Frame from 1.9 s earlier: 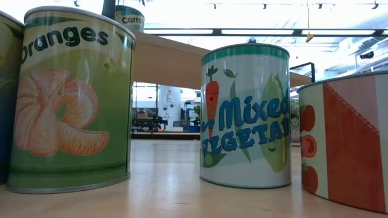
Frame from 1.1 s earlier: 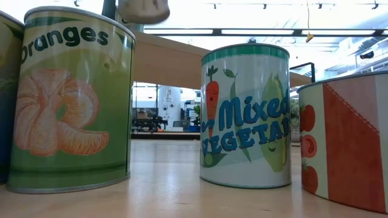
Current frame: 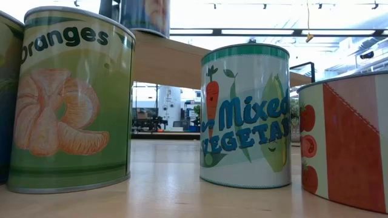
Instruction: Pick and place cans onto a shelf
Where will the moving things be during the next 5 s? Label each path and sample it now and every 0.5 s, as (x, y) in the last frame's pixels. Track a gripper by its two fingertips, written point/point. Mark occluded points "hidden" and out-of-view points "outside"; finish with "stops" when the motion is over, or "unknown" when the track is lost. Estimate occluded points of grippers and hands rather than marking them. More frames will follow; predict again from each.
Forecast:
peaches can: (145, 9) (146, 10) (147, 12) (147, 12) (145, 12) (140, 12) (137, 12) (135, 12) (131, 12) stops
robot's left gripper: (143, 19)/outside (139, 23)/outside (129, 14)/outside outside outside outside outside outside outside outside outside
robot's right gripper: outside outside outside outside outside outside/(163, 3) outside/(164, 1) (155, 11)/(158, 19) outside outside outside

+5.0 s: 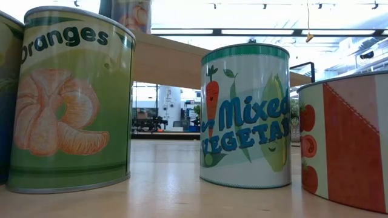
peas can: (7, 97) (7, 97) (10, 96) (19, 95) (23, 94) (10, 59) (17, 21) hidden (189, 4) (185, 20) (179, 31)
green oranges can: (74, 102) (74, 102) (80, 102) (98, 102) (107, 103) stops
robot's left gripper: outside outside outside (15, 105)/outside (18, 100)/outside outside (0, 2)/outside outside outside (178, 34)/(189, 19) (168, 48)/(177, 35)

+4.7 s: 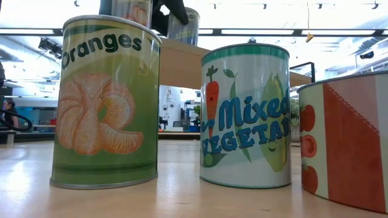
peas can: (183, 30) (177, 31) (171, 31) (170, 33) (171, 31) (176, 31) (179, 36) (179, 38) (180, 38) (183, 37) (185, 37)
robot's left gripper: (178, 43)/(187, 28) (166, 49)/(174, 36) (166, 46)/(171, 32) (165, 48)/(171, 33) (166, 47)/(174, 31) (171, 45)/(179, 28) (172, 54)/(182, 39) (171, 54)/(181, 40) (172, 54)/(182, 40) (172, 54)/(183, 40) (176, 53)/(189, 38)

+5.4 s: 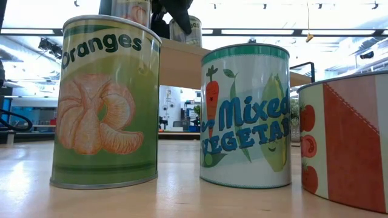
peas can: (186, 37) (190, 38) (192, 40) (193, 40) (195, 41) (196, 41) (197, 41) (196, 41) (193, 41) (190, 41) (186, 41)
robot's left gripper: (178, 53)/(190, 37) (182, 51)/(194, 37) (185, 49)/(200, 29) (183, 50)/(199, 31) (181, 52)/(197, 34) (184, 46)/(196, 27) (203, 30)/(215, 8) (202, 38)/(215, 21) (192, 47)/(204, 33) (197, 29)/(210, 13) (199, 50)/(213, 36)

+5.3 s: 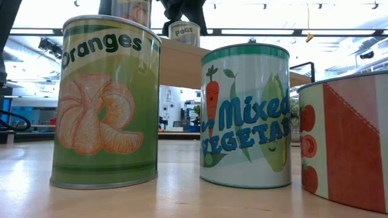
peas can: (184, 41) (169, 39) (160, 38) stops
robot's left gripper: (191, 53)/(204, 41) (179, 52)/(192, 39) (175, 49)/(187, 35) (200, 2)/outside outside outside outside (133, 49)/outside (152, 31)/outside outside outside

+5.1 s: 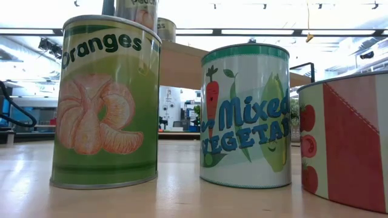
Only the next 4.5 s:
green oranges can: (108, 103) (108, 103) (108, 103) (108, 103) (108, 103) (111, 99) (127, 65) (150, 23) (178, 7) hidden
robot's left gripper: outside outside outside (45, 114)/outside (102, 124)/(73, 106) (137, 116)/(130, 94) (149, 89)/(153, 44) (170, 26)/outside outside outside

